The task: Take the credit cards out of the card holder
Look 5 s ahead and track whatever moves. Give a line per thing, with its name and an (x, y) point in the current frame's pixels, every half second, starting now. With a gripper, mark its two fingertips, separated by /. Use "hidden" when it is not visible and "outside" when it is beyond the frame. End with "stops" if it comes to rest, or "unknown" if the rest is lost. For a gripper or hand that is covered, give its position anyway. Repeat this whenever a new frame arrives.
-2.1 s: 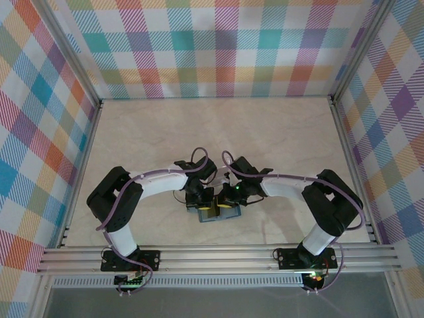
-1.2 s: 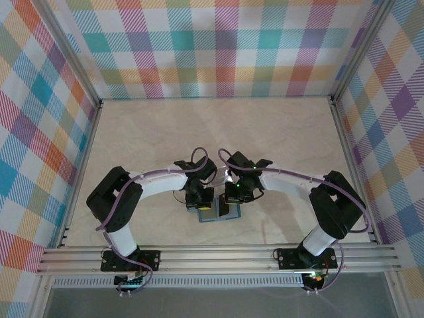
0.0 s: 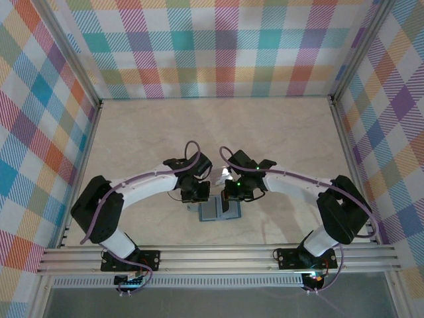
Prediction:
black credit card: (225, 201) (220, 176) (223, 167) (222, 167) (221, 167) stops
robot's left gripper: (203, 200)/(204, 200) (194, 200)/(194, 200) (190, 202)/(191, 202) (189, 202)/(189, 202) (187, 204)/(187, 204) stops
robot's right gripper: (226, 199)/(227, 199) (221, 175)/(222, 174) (224, 165)/(224, 164) (221, 160)/(221, 159) (222, 166)/(222, 163) (220, 153)/(219, 144) (221, 168)/(221, 156) (218, 169)/(218, 157) (216, 159)/(217, 147) stops

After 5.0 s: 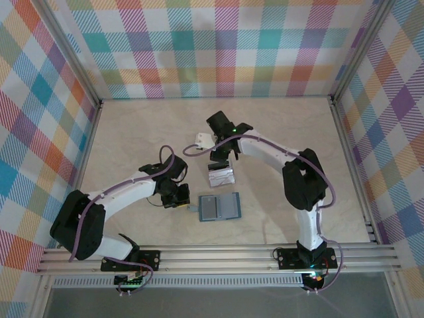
robot's left gripper: (185, 203)/(186, 203) (185, 202)/(187, 201) (194, 200)/(195, 200) (193, 207)/(193, 207) stops
robot's right gripper: (215, 156)/(216, 143) (214, 160)/(220, 155) (214, 194)/(218, 194) (207, 202)/(210, 202) (200, 205)/(204, 206) (204, 205)/(212, 206) (210, 207)/(222, 206) (222, 207)/(236, 205) (228, 209)/(241, 207) (219, 204)/(230, 204) (213, 207)/(222, 207)

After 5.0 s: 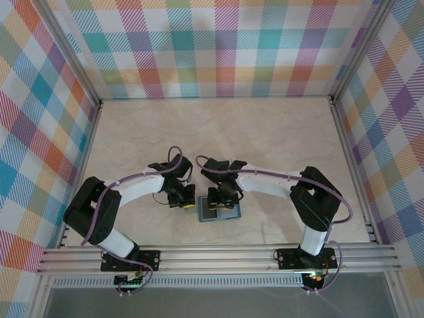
robot's left gripper: (192, 205)/(192, 205) (190, 199)/(190, 198) (193, 197)/(194, 197) (201, 204)/(201, 204) (202, 208)/(202, 208) stops
robot's right gripper: (213, 207)/(222, 207) (215, 209)/(223, 209) (210, 206)/(216, 206) (210, 204)/(213, 204) (213, 206)/(216, 206) (213, 206)/(216, 206) (212, 206)/(217, 207) (216, 205)/(220, 205) (212, 205)/(216, 205) stops

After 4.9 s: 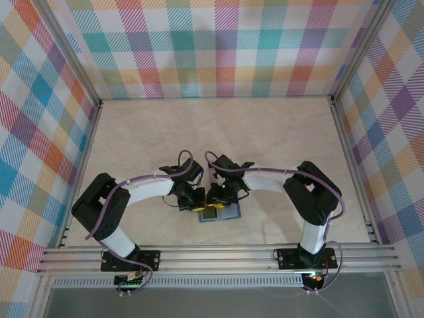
black credit card: (209, 208) (212, 208) (209, 208) (209, 209) (209, 209) (209, 208) (212, 207) (219, 199) (224, 181) (224, 165) (222, 159)
robot's left gripper: (202, 208)/(202, 208) (201, 208)/(202, 208) (199, 208)/(199, 208) (201, 211)/(201, 211) (201, 211)/(201, 211) (201, 211)/(201, 211) (201, 211)/(201, 211) (200, 211)/(201, 211) (196, 207)/(197, 207) (191, 197)/(193, 197) (177, 201)/(179, 200)
robot's right gripper: (209, 204)/(215, 205) (213, 203)/(219, 204) (213, 201)/(219, 202) (211, 204)/(216, 205) (211, 205)/(216, 206) (212, 205)/(214, 206) (214, 205)/(215, 205) (225, 199)/(226, 200) (228, 181)/(229, 181) (228, 160)/(228, 160) (220, 157)/(220, 156)

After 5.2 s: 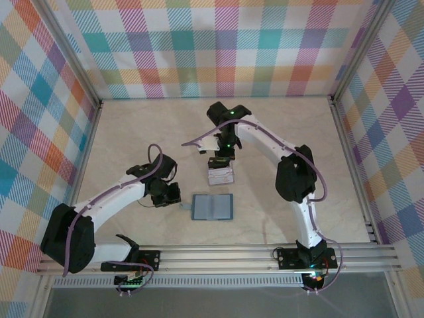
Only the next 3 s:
robot's left gripper: (175, 201)/(177, 201) (173, 205)/(175, 204) (169, 204)/(175, 203) (145, 181)/(169, 177) (125, 165)/(148, 161) (130, 159)/(152, 155) (134, 157)/(156, 155)
robot's right gripper: (220, 159)/(219, 158) (221, 164)/(221, 163) (220, 155)/(220, 147) (245, 162)/(260, 143) (280, 166)/(302, 164) (279, 153)/(300, 152) (278, 152)/(300, 151)

